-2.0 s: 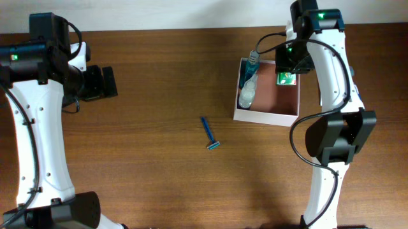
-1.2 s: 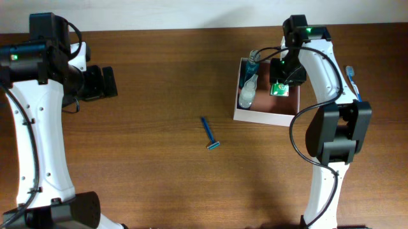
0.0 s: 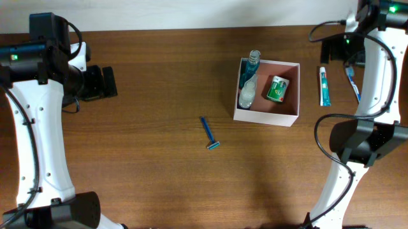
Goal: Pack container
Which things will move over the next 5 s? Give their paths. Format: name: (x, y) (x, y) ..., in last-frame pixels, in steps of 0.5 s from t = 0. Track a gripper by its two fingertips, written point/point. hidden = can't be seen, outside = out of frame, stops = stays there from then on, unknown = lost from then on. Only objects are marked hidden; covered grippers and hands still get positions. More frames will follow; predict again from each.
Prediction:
teal toothpaste tube: (324, 87) (324, 87) (324, 87) (324, 87) (324, 87) (324, 87) (324, 87) (325, 86) (328, 86) (326, 82) (321, 77)
robot's right gripper: (322, 61)/(356, 64) (320, 73)/(350, 71) (315, 76)/(343, 74) (314, 82)/(341, 84) (315, 86)/(342, 87) (314, 87)/(341, 88) (313, 88)/(340, 90) (322, 84)/(333, 84) (325, 83)/(328, 83) (332, 68)/(335, 68) (329, 56)/(337, 56)

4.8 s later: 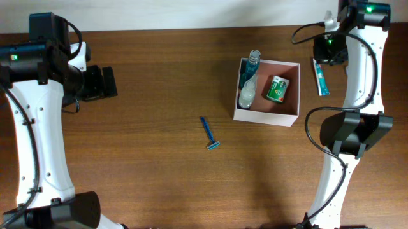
teal toothpaste tube: (321, 77) (321, 77) (321, 77) (321, 77) (321, 77) (321, 77) (323, 75) (325, 73) (325, 66) (324, 55) (296, 86)
robot's right gripper: (319, 62)/(322, 62) (325, 73)/(336, 74) (318, 75)/(329, 75) (314, 78)/(326, 79) (315, 79)/(326, 79) (315, 77)/(327, 77) (314, 78)/(324, 78) (318, 79)/(320, 79) (327, 69)/(329, 69) (323, 57)/(325, 57) (289, 73)/(293, 73)

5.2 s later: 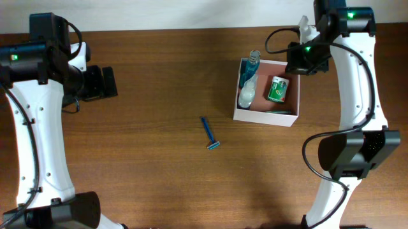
blue and white toothbrush: hidden hidden (356, 90) (356, 90) (356, 90) (356, 90) (355, 91) (354, 91) (354, 91) (356, 84) (346, 72)
robot's right gripper: (286, 71)/(290, 72) (330, 47)/(358, 58) (341, 75)/(371, 73) (350, 86)/(376, 85) (345, 90)/(370, 90) (343, 96)/(366, 95) (354, 95)/(356, 95) (353, 95)/(357, 95) (352, 97)/(355, 97) (354, 97)/(354, 97) (349, 71)/(349, 71)

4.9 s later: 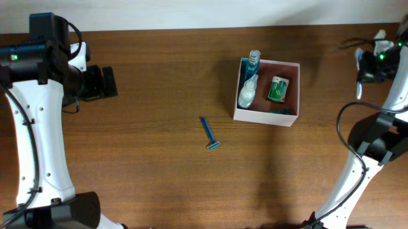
blue and white toothbrush: (359, 74) (296, 67) (279, 63) (286, 68) (286, 80) (278, 95) stops
robot's left gripper: (78, 99)/(115, 90) (78, 99)/(115, 90) (78, 99)/(115, 90) (78, 99)/(115, 90) (78, 99)/(115, 90) (78, 99)/(115, 90) (78, 99)/(115, 90) (78, 99)/(115, 90) (77, 91)/(114, 82) (105, 76)/(137, 66) (163, 97)/(195, 91)
robot's right gripper: (357, 80)/(357, 80) (292, 67)/(292, 67) (276, 73)/(276, 73) (279, 76)/(279, 76) (284, 79)/(284, 79) (273, 69)/(294, 82) (365, 51)/(385, 78) (399, 77)/outside stops

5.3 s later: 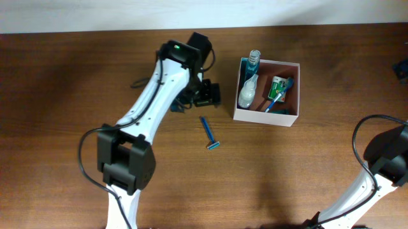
blue disposable razor: (209, 133) (209, 133) (209, 133) (209, 133) (209, 133) (209, 133) (209, 133) (204, 134) (189, 113) (186, 54) hidden
robot's left gripper: (186, 111)/(216, 106) (190, 128)/(218, 117) (196, 136)/(222, 126) (193, 134)/(220, 125) (193, 136)/(219, 129) (196, 138)/(222, 132) (196, 139)/(221, 132) (207, 136)/(208, 136) (188, 120)/(190, 120) (211, 19)/(214, 18) (265, 33)/(267, 33)

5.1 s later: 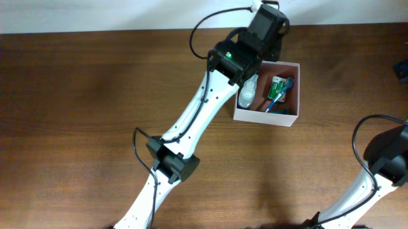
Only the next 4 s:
blue disposable razor: hidden hidden (273, 94) (267, 102) stops
robot's left gripper: (266, 37)/(268, 37) (281, 56)/(283, 56) (270, 60)/(287, 64) (187, 38)/(224, 42) (162, 36)/(204, 39) (155, 28)/(197, 41) (48, 16)/(114, 25) (63, 83)/(111, 84) (81, 132)/(123, 131)

